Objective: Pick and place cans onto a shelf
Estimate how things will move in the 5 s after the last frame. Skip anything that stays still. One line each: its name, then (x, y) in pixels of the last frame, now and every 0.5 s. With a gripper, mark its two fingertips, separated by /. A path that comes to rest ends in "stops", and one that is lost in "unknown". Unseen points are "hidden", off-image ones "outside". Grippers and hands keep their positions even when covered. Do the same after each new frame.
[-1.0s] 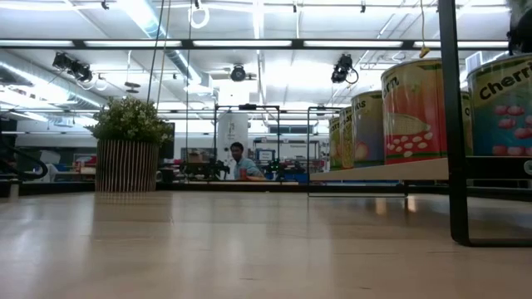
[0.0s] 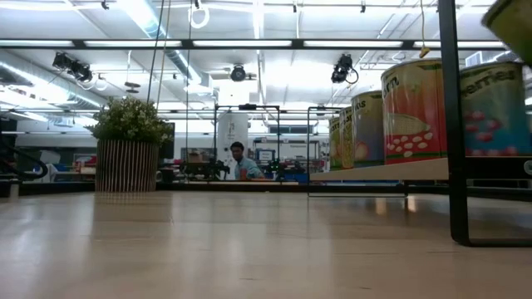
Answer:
green can: (524, 21) (521, 34) (525, 35) (530, 14) hidden (530, 71) (530, 81) (530, 93) (530, 98) stops
robot's left gripper: outside outside outside outside outside outside outside outside outside (201, 17)/(197, 5) (154, 39)/(153, 38)
robot's right gripper: outside outside/(519, 41) outside/(525, 62) outside/(529, 13) outside outside outside/(530, 91) outside/(508, 21) outside outside/(428, 5) outside/(431, 22)

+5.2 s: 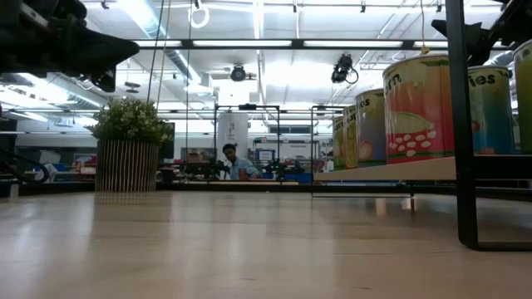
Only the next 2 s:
robot's left gripper: (140, 47)/(140, 47) (114, 43)/(114, 42) (116, 47)/(111, 43) stops

